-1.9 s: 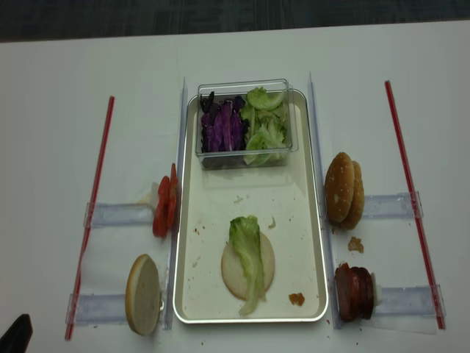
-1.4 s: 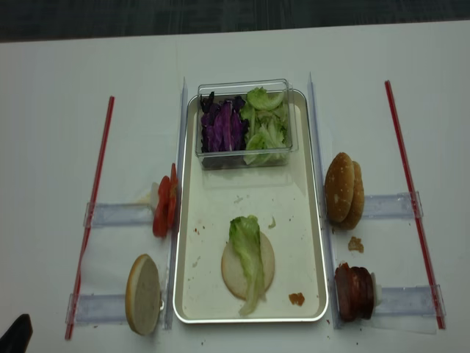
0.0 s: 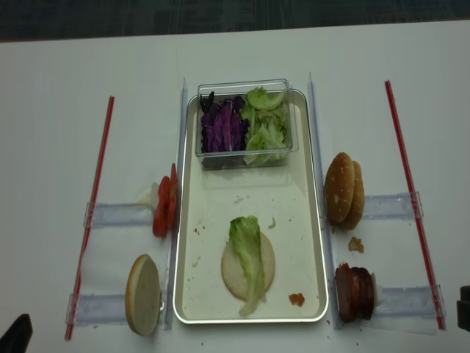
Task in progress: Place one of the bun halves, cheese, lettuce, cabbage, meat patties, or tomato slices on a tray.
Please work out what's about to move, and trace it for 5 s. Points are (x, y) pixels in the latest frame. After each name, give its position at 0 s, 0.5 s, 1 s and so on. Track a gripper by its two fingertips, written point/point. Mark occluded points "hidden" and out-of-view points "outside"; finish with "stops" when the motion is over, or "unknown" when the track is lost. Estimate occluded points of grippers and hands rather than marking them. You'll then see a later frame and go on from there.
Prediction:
right gripper: outside (457, 289)/(469, 287) (449, 257)/(469, 254) (442, 249)/(467, 246) (434, 243)/(462, 239) (400, 251)/(428, 247) (363, 264)/(388, 259) (342, 276)/(365, 273) (339, 285)/(359, 283) (339, 290)/(355, 288) (342, 289)/(351, 288)

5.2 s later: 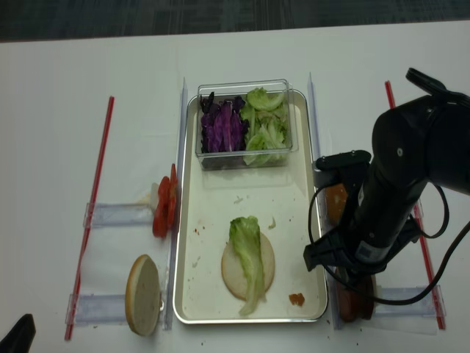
round reddish meat patty: (346, 293) (345, 292) (344, 290) (333, 279) (313, 274) (291, 270) (269, 258) (249, 250) (244, 255) (245, 257) (245, 259)
right gripper: (343, 288)/(350, 288) (344, 284)/(351, 283) (344, 277)/(352, 276) (334, 268)/(341, 267) (315, 268)/(322, 267) (293, 264)/(299, 265) (271, 251)/(276, 253) (251, 242)/(255, 245) (247, 247)/(251, 250) (248, 249)/(252, 253) (246, 250)/(256, 254)

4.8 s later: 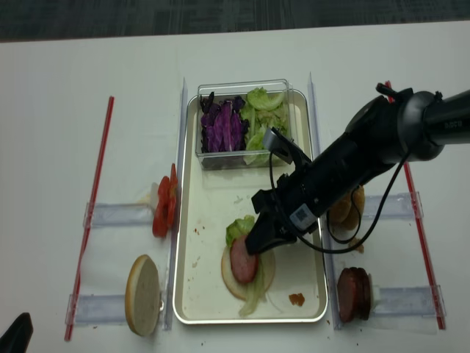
right gripper: (248, 251)/(252, 254) (243, 249)/(262, 253) (247, 246)/(267, 250) (262, 230)/(284, 231) (275, 207)/(299, 204) (287, 171)/(311, 167) (306, 165)/(330, 160) (339, 147)/(363, 144) (382, 132)/(407, 131) (404, 131)/(431, 130) (425, 140)/(453, 139)

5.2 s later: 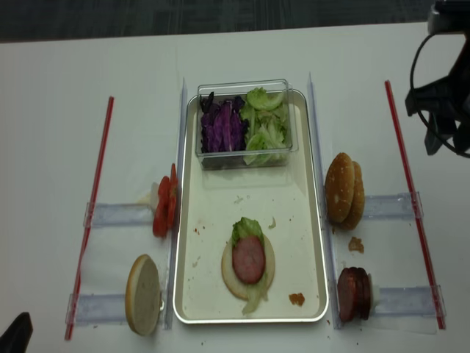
right gripper: (430, 155)/(459, 154) (442, 222)/(469, 219) (450, 271)/(469, 271) outside outside outside outside outside outside outside outside

